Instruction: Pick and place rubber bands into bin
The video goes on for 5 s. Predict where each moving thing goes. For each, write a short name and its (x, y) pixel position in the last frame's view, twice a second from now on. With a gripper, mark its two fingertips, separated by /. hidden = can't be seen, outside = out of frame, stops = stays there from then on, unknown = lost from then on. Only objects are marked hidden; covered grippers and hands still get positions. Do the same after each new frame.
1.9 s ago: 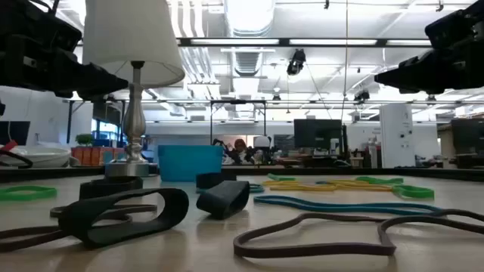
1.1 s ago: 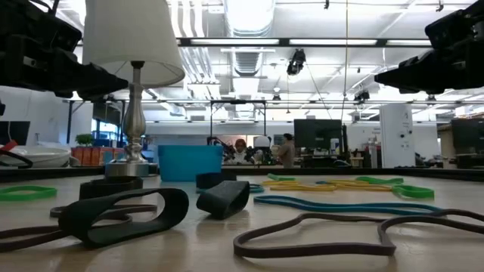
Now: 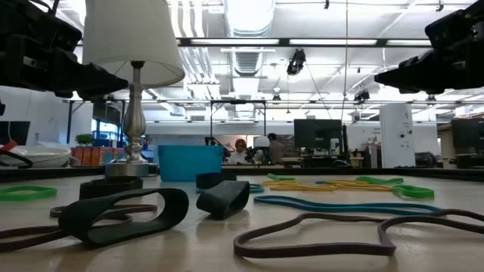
robot's left gripper: (124, 93)/(114, 91) (124, 93)/(114, 91) (124, 93)/(114, 95) (126, 39)/(119, 40) outside (117, 0)/outside (131, 14)/(119, 2) (165, 66)/(154, 59) (146, 122)/(136, 124) (138, 169)/(128, 175) (128, 184)/(127, 185)
robot's right gripper: (377, 79)/(375, 80) (377, 79)/(375, 80) (377, 79)/(375, 80) (377, 76)/(375, 81) (376, 41)/(374, 45) outside (340, 41)/(337, 42) (351, 68)/(349, 69) (338, 74)/(336, 74) stops

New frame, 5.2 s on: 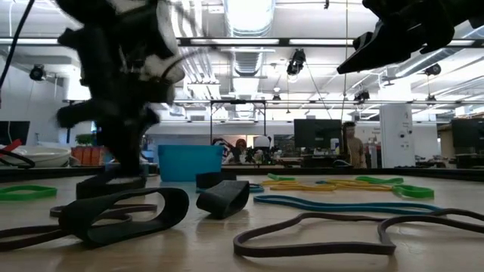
wide black rubber band: (110, 185) (206, 104) hidden hidden hidden hidden hidden hidden hidden hidden hidden
green rubber band: (379, 181) (379, 181) (379, 181) (379, 181) (379, 181) (379, 181) (379, 181) (379, 181) (379, 181) (371, 178) (280, 100)
robot's left gripper: (138, 171)/(138, 171) (194, 81)/(194, 81) (197, 80)/(197, 80) (201, 120)/(201, 121) (198, 119)/(199, 127) (178, 108)/(178, 110) (164, 97)/(159, 97) (154, 107)/(148, 108) (153, 109)/(147, 110) (150, 111)/(144, 113) (141, 117)/(136, 119)
robot's right gripper: (341, 72)/(338, 73) (342, 75)/(340, 76) (342, 76)/(340, 77) (343, 79)/(341, 80) (345, 83)/(343, 84) (360, 119)/(358, 118) (365, 141)/(363, 140) (373, 182)/(369, 178) (371, 184)/(369, 183) (357, 173)/(357, 173) (272, 91)/(272, 91)

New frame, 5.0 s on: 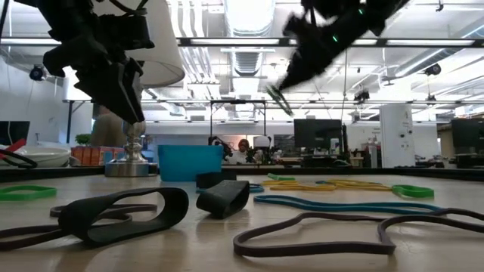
green rubber band: (280, 100) (242, 118) (204, 136) hidden hidden hidden hidden hidden hidden hidden hidden
green rubber band: (26, 193) (26, 193) (26, 193) (26, 193) (26, 193) (26, 193) (35, 190) (57, 184) (106, 164) (161, 140) (194, 126)
robot's left gripper: (141, 117)/(136, 119) (140, 117)/(134, 119) (136, 118)/(129, 120) (131, 124)/(124, 126) (84, 147)/(68, 144) (59, 178)/(41, 180) (47, 193)/(31, 197) (62, 185)/(62, 185) (161, 107)/(161, 107) (186, 86)/(186, 86) (193, 123)/(193, 123)
robot's right gripper: (272, 91)/(272, 91) (216, 80)/(216, 80) (200, 126)/(200, 126) (200, 119)/(205, 118) (248, 83)/(244, 86) (316, 42)/(306, 50) (358, 47)/(351, 53) (353, 66)/(349, 68) (344, 71)/(341, 72) stops

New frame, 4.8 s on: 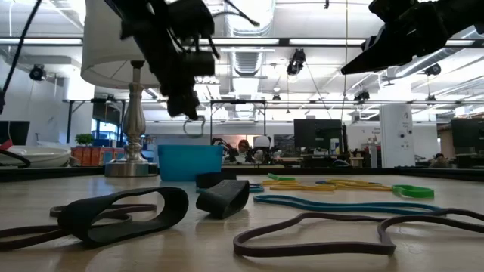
green rubber band: (281, 178) (281, 178) (281, 178) (281, 178) (281, 178) (281, 178) (281, 178) (281, 178) (281, 171) (242, 122) (208, 112)
robot's left gripper: (193, 113)/(193, 113) (195, 131)/(195, 131) (185, 128)/(185, 133) (168, 115)/(169, 119) (157, 109)/(158, 113) (151, 104)/(153, 107) stops
robot's right gripper: (344, 72)/(342, 73) (344, 77)/(342, 78) (345, 88)/(343, 89) (323, 129)/(322, 128) (291, 161)/(290, 160) (288, 172)/(287, 170) (284, 177)/(284, 175) (286, 184)/(286, 183) (283, 169)/(283, 169) (245, 115)/(245, 115) (204, 93)/(204, 93)

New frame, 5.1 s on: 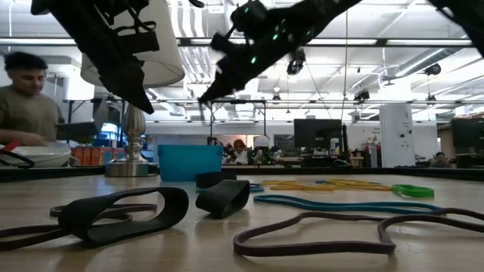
wide black rubber band: (221, 178) (221, 178) (221, 178) (221, 178) (221, 178) (220, 178) (216, 179) (219, 149) (206, 124) hidden hidden
robot's left gripper: (150, 105)/(151, 108) (148, 107)/(150, 110) (148, 107)/(150, 110) (167, 121)/(164, 123) (193, 148)/(186, 152) (205, 162)/(198, 167) (205, 176)/(200, 180) (212, 149)/(212, 149) (202, 109)/(202, 109) (193, 127)/(193, 127) (193, 127)/(194, 131)
robot's right gripper: (200, 103)/(200, 103) (200, 126)/(200, 126) (202, 121)/(204, 122) (257, 104)/(251, 110) (313, 91)/(305, 98) (344, 90)/(337, 96) (354, 96)/(347, 102) (354, 106)/(349, 110) (346, 109)/(343, 111) (342, 106)/(339, 108) (336, 102)/(332, 104)

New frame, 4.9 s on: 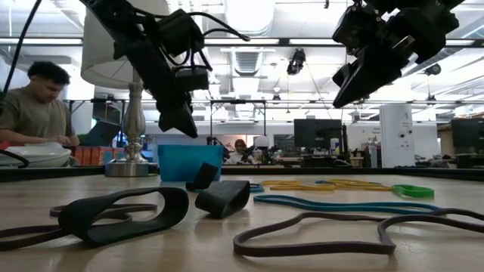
green rubber band: (413, 191) (413, 191) (413, 191) (413, 191) (413, 191) (413, 191) (411, 191) (369, 154) (288, 99) (220, 111) (204, 138)
yellow rubber band: (363, 186) (363, 186) (363, 186) (363, 186) (363, 186) (363, 186) (361, 186) (356, 186) stops
robot's left gripper: (193, 127)/(193, 131) (188, 130)/(188, 135) (188, 130)/(188, 134) (188, 130)/(188, 134) (188, 130)/(188, 134) (188, 130)/(188, 134) (187, 131)/(187, 135) (186, 132)/(186, 136) (186, 132)/(186, 136) (170, 99)/(168, 102) (134, 105)/(129, 107)
robot's right gripper: (339, 104)/(336, 106) (346, 127)/(343, 128) (375, 152)/(370, 153) (398, 164)/(393, 164) (401, 172)/(396, 173) (400, 176)/(395, 177) (398, 200)/(396, 200) (368, 155)/(368, 155) (284, 76)/(284, 76) (223, 107)/(223, 107) (202, 130)/(202, 130)

